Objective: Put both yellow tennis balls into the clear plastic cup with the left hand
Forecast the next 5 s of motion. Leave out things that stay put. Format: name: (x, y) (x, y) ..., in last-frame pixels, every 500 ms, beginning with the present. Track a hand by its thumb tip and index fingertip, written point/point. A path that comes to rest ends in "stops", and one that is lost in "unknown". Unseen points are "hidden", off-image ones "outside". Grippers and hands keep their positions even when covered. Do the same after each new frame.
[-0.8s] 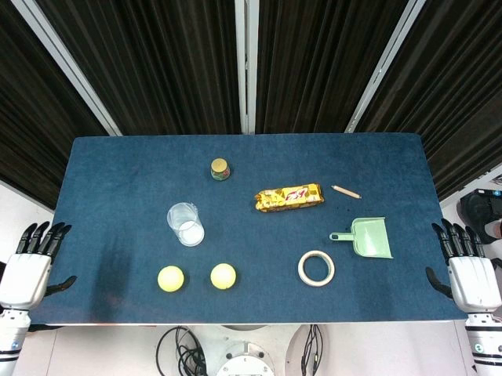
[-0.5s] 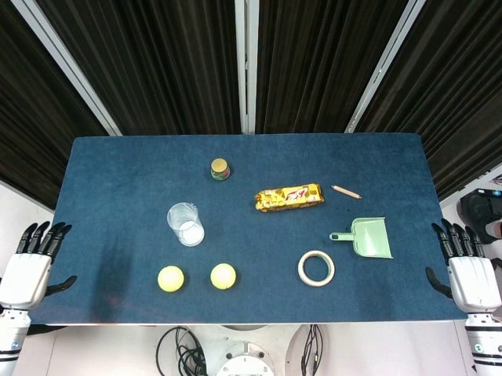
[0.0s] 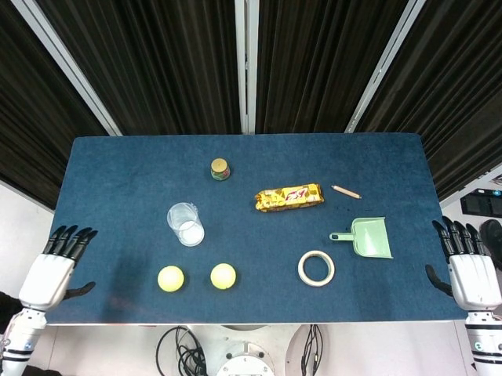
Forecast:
yellow tennis ball: (170, 279) (170, 279) (170, 279) (170, 279) (170, 278) (167, 270) (159, 241) (182, 219) (183, 215) (187, 231) (187, 231)
left robot hand: (95, 283)/(96, 231) (141, 298)/(158, 251) (170, 304)/(195, 262) (171, 298)/(191, 265) (171, 294)/(185, 269) (170, 285)/(182, 261) (168, 255)/(172, 232) (192, 233)/(196, 211) (192, 229)/(196, 207) (190, 228)/(200, 194) (191, 275)/(199, 257)
right robot hand: (428, 266)/(433, 221) (427, 266)/(433, 221) (428, 267)/(434, 222) (429, 268)/(436, 224) (430, 268)/(436, 224) (429, 265)/(436, 220) (427, 257)/(437, 212) (431, 258)/(442, 211) (438, 258)/(450, 211) (437, 258)/(449, 212) (435, 258)/(446, 213)

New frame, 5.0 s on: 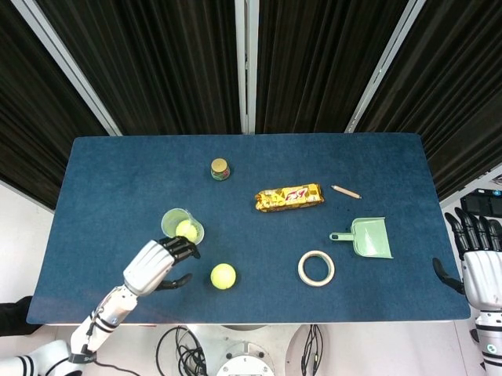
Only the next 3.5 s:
yellow tennis ball: (223, 276) (223, 276) (223, 276) (223, 275) (214, 253) (195, 226) (184, 216) (183, 222)
left robot hand: (191, 275)/(199, 257) (204, 298)/(231, 264) (212, 294)/(234, 267) (219, 291)/(236, 269) (215, 268)/(227, 246) (199, 241)/(208, 218) (188, 230)/(195, 207) (182, 227)/(193, 196)

